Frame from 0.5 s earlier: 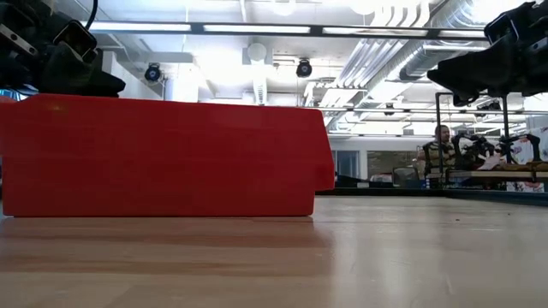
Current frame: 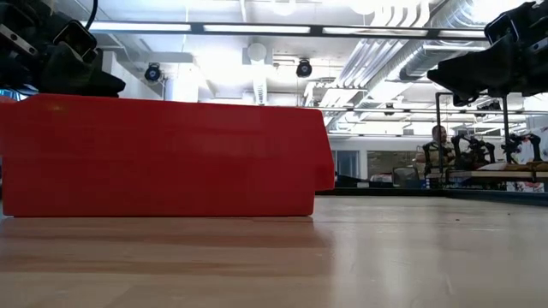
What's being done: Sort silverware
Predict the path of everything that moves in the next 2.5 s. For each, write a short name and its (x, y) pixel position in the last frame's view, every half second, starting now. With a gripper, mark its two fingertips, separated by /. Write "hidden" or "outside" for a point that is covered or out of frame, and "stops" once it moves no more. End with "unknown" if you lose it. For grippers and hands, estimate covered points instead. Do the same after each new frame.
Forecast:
robot's left gripper: (125, 93)/(125, 93) (134, 61)/(134, 61) (141, 71)/(141, 71) stops

